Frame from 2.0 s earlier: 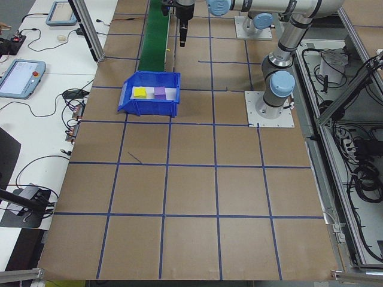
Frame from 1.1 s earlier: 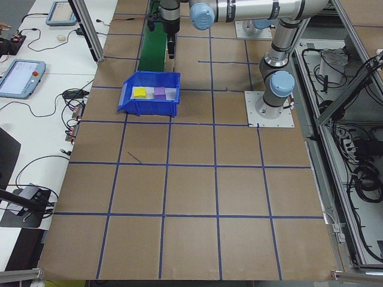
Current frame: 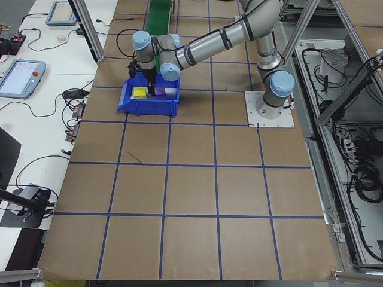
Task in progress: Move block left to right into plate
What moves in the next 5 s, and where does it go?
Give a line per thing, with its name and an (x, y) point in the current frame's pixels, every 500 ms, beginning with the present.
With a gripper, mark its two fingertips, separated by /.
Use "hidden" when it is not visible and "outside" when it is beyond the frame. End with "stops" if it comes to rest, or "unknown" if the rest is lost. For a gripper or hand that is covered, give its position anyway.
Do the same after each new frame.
purple block: (160, 93) (154, 86) (147, 78) (141, 70) (143, 64) (146, 61) (148, 60) (150, 58) (150, 54) (151, 50) (152, 47)
robot's left gripper: (154, 95)/(155, 84) (160, 97)/(160, 92) (151, 88)/(151, 83) (141, 71)/(141, 66) (144, 58)/(146, 53) (145, 66)/(149, 55) (146, 61)/(150, 49) (137, 70)/(140, 58) (136, 88)/(138, 76) (138, 97)/(139, 88) (138, 98)/(138, 93)
robot's right gripper: outside outside outside outside outside outside outside (162, 8)/(164, 4) (159, 17)/(163, 15) (158, 23)/(163, 21) (157, 27)/(162, 25)

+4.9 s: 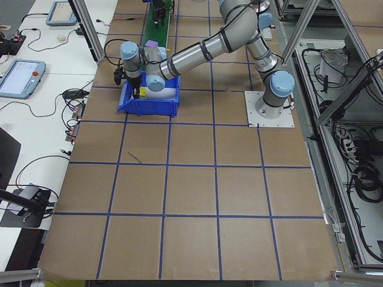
purple block: (151, 47) (152, 44) (153, 41) (154, 38) hidden hidden hidden hidden hidden hidden hidden
yellow block: (139, 93) (145, 82) (150, 69) (155, 54) (153, 56) (151, 59) (150, 61) (151, 62) (151, 58) (152, 54) (152, 51)
robot's left gripper: (138, 99)/(138, 94) (140, 90)/(140, 85) (149, 71)/(149, 66) (153, 57)/(154, 52) (147, 60)/(148, 56) (148, 62)/(149, 57) (147, 65)/(149, 56) (148, 66)/(150, 54) (154, 51)/(156, 39) (172, 44)/(173, 31) (184, 42)/(183, 30)
robot's right gripper: (157, 27)/(163, 24) (155, 27)/(161, 25) (153, 28)/(159, 27) (153, 29)/(159, 28) (150, 30)/(156, 29) (151, 34)/(153, 33) (153, 16)/(153, 14) outside outside outside outside

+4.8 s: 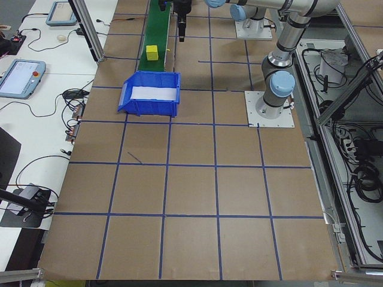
yellow block: (152, 53) (152, 50) (153, 46) (153, 43) (154, 40) (154, 36) (155, 33) (156, 30) (156, 27) (156, 24) (159, 8)
robot's right gripper: outside outside outside (154, 3)/(157, 1) (151, 11)/(155, 9) (150, 16)/(155, 14) (150, 17)/(155, 16) (151, 20)/(155, 18) (154, 23)/(158, 21) (158, 26)/(159, 24) (162, 16)/(161, 14)

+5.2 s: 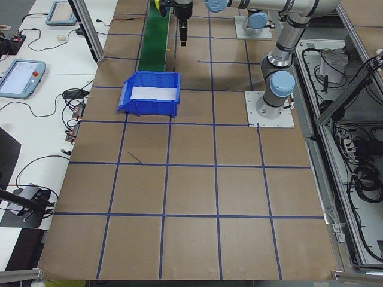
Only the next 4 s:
robot's right gripper: (164, 8)/(163, 4) outside outside outside outside outside outside outside outside

